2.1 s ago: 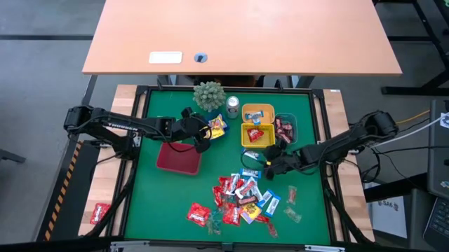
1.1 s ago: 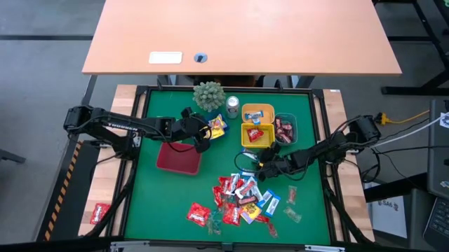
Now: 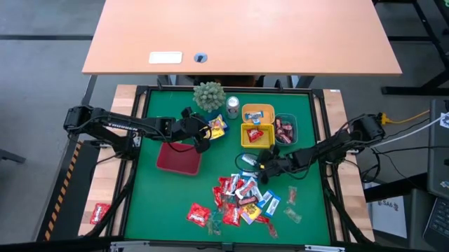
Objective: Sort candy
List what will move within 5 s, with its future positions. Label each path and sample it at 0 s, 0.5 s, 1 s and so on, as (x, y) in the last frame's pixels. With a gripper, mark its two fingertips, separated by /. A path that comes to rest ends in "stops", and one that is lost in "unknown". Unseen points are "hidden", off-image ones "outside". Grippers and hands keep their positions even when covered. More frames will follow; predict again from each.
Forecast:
blue and white candy bar: (250, 160) (245, 162) (257, 116) (259, 110) (259, 113) (260, 117) stops
robot's left gripper: (210, 124)/(211, 128) (210, 125)/(212, 129) (211, 129)/(213, 133) (214, 134)/(215, 138) stops
robot's right gripper: (254, 167)/(256, 163) (251, 168)/(252, 163) (263, 124)/(266, 120) (266, 116)/(269, 112) (265, 119)/(270, 111) (260, 126)/(265, 115) (255, 159)/(253, 146) (257, 187)/(252, 174) (252, 192)/(247, 179) (252, 191)/(247, 180) (250, 188)/(248, 183)

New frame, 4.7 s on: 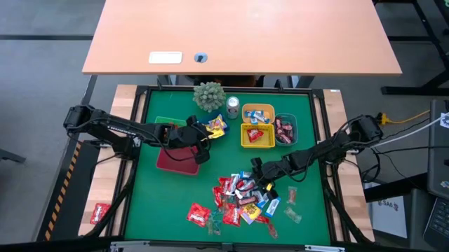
silver and red candy bar: (245, 188) (245, 187) (258, 166) (271, 145) (282, 128) (285, 123) (285, 128) stops
robot's right gripper: (251, 190)/(247, 181) (250, 187)/(249, 184) (251, 184)/(251, 184) (269, 155)/(269, 155) (288, 132)/(288, 132) (292, 128)/(292, 128) (290, 130)/(293, 127) (282, 143)/(286, 138) (278, 162)/(280, 157) (279, 174)/(280, 168) (284, 174)/(286, 168)

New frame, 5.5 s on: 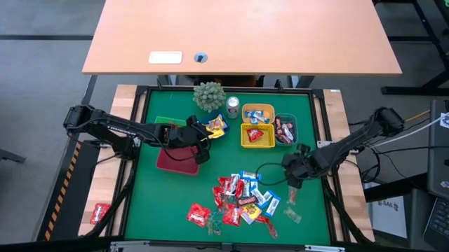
clear-wrapped candy: hidden hidden hidden hidden hidden (231, 154) (228, 154) (227, 154) (226, 154) (210, 157) (188, 160)
robot's left gripper: (214, 135)/(216, 139) (214, 135)/(216, 139) (214, 135)/(216, 139) (214, 135)/(216, 139) (215, 140)/(216, 144) (222, 151)/(222, 158) (224, 148)/(224, 158) (225, 151)/(224, 157) (225, 154)/(225, 154) (216, 154)/(216, 154) (184, 158)/(184, 158)
robot's right gripper: (289, 169)/(291, 163) (292, 171)/(293, 165) (288, 171)/(288, 170) (273, 172)/(273, 172) (257, 165)/(257, 165) (238, 158)/(238, 158) (229, 157)/(229, 157) (229, 156)/(229, 156) (229, 156)/(229, 156) (230, 164)/(230, 155) (243, 169)/(243, 159)

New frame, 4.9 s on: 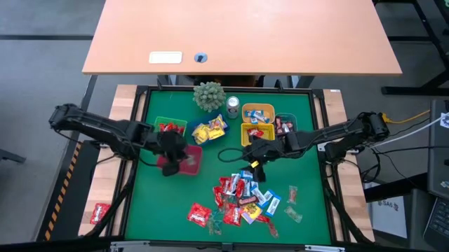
red Skittles packet: (199, 213) (199, 213) (199, 213) (199, 213) (199, 213) (200, 215) (203, 216) (219, 192) (231, 172) (236, 165) (240, 160)
robot's left gripper: (188, 158)/(188, 158) (180, 157)/(180, 158) (192, 157)/(193, 163) (199, 199)/(196, 207) (194, 217)/(190, 225) (196, 213)/(193, 220) (199, 216)/(199, 217) (216, 196)/(216, 196) (232, 174)/(232, 174) (236, 170)/(236, 170) (236, 168)/(236, 170)

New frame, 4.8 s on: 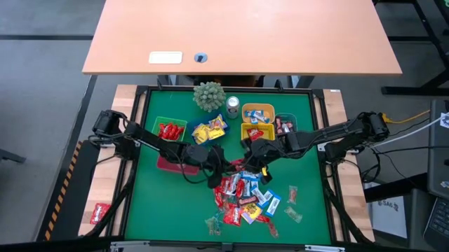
red Skittles packet: (237, 165) (244, 152) (251, 138) (253, 137) stops
red Skittles packet: (227, 185) (227, 185) (227, 185) (227, 185) (227, 185) (227, 185) (227, 185) (226, 185) (229, 176) (239, 151) (245, 128)
robot's left gripper: (236, 169)/(236, 169) (236, 165)/(237, 170) (236, 164)/(236, 170) (232, 173)/(232, 180) (221, 184)/(222, 190) (222, 180)/(223, 187) (221, 181)/(223, 188) (221, 184)/(222, 187) (225, 179)/(225, 179) (237, 152)/(237, 152) (243, 130)/(243, 130)
robot's right gripper: (241, 169)/(239, 166) (246, 154)/(246, 153) (258, 135)/(258, 134) (258, 138)/(258, 131) (258, 140)/(257, 132) (257, 140)/(257, 132) (255, 140)/(255, 131) (255, 140)/(255, 131) (254, 148)/(253, 139) (253, 149)/(252, 140) (258, 171)/(256, 162)

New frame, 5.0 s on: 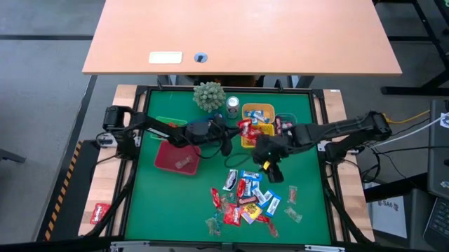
red Skittles packet: (245, 128) (257, 133) stops
clear-wrapped reddish candy: (292, 195) (292, 195) hidden hidden hidden hidden hidden hidden hidden (236, 178) (232, 177)
robot's left gripper: (243, 130)/(243, 130) (257, 133)/(257, 133) (255, 130)/(256, 135) (250, 129)/(252, 134) (233, 156)/(233, 163) (230, 172)/(230, 179) (228, 178)/(228, 185) (228, 178)/(228, 185) (228, 179)/(227, 186) (229, 179)/(228, 186) (230, 170)/(230, 177)
robot's right gripper: (258, 171)/(256, 162) (274, 186)/(272, 176) (286, 193)/(283, 183) (290, 192)/(287, 182) (297, 194)/(293, 185) (296, 199)/(291, 190) (296, 202)/(290, 194) (293, 199)/(289, 193) (283, 200)/(283, 199) (248, 177)/(247, 176) (235, 177)/(235, 176)

